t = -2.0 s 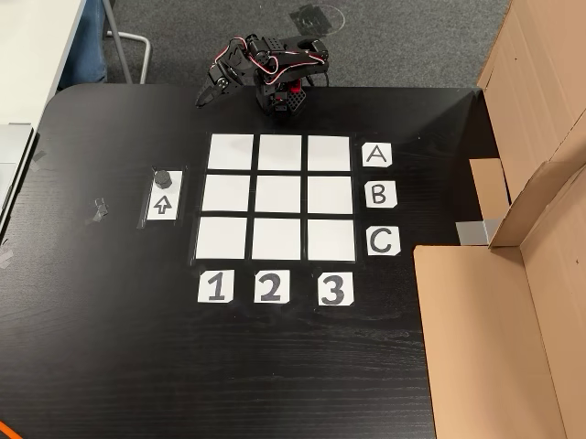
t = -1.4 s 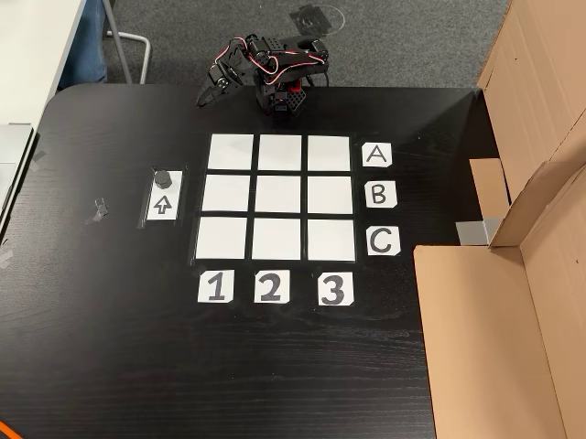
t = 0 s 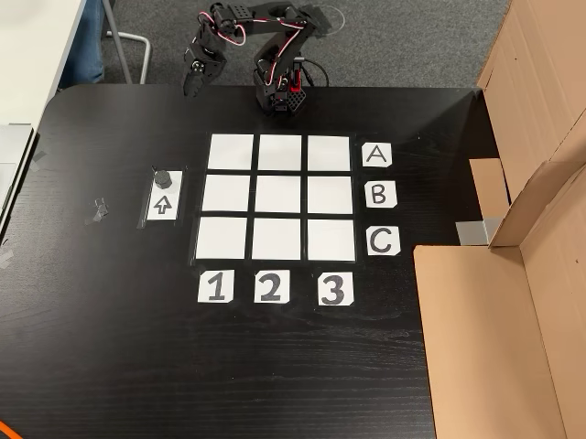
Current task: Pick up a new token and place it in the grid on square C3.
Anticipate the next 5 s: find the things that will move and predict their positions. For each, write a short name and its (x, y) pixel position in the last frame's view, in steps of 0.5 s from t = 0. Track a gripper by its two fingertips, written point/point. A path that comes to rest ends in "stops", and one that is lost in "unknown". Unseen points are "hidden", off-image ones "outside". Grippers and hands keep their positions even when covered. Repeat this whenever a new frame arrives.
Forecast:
dark octagonal token: (162, 179) (162, 179) (162, 179) (162, 179) (162, 179) (162, 179) (162, 179) (164, 178) (167, 177) (168, 175) (162, 163)
gripper: (191, 97)/(187, 96) (188, 96)/(167, 97) (178, 106)/(151, 111) (172, 122)/(136, 131) (169, 139)/(133, 151) (166, 154)/(130, 167) (172, 167)/(138, 181) (176, 170)/(142, 185) (176, 172)/(145, 187) (176, 174)/(165, 179) (170, 167)/(158, 171)

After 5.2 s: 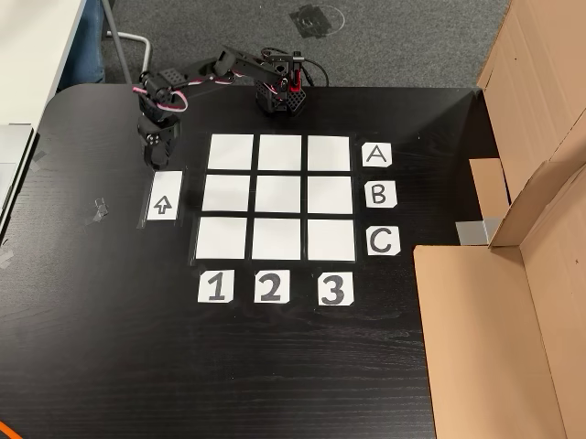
dark octagonal token: (159, 156) (198, 166) (236, 176) (270, 191) (290, 208) (311, 220) (319, 225) (325, 229) (330, 234) (330, 240) (331, 246)
gripper: (165, 160)/(153, 164) (190, 165)/(179, 170) (239, 175)/(231, 182) (271, 190)/(265, 199) (290, 208)/(286, 216) (310, 220)/(308, 229) (325, 229)/(324, 238) (329, 233)/(328, 241) (329, 230)/(328, 240) (330, 230)/(328, 247) (332, 228)/(328, 254)

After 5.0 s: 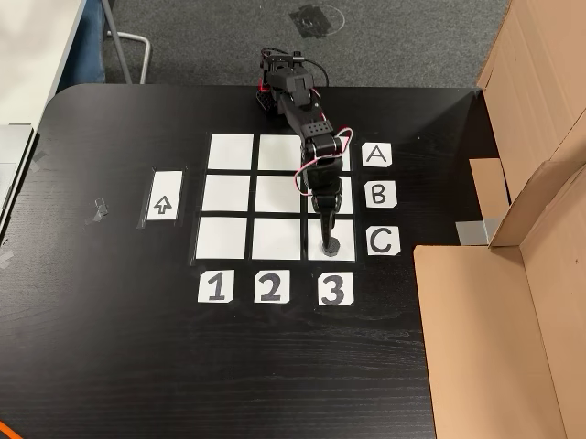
gripper: (332, 228)/(328, 254) (309, 218)/(301, 233) (254, 183)/(239, 181) (196, 136)/(173, 120) (162, 93)/(160, 91) (168, 79)/(168, 79) (184, 88)/(184, 88) (194, 95)/(194, 95) stops

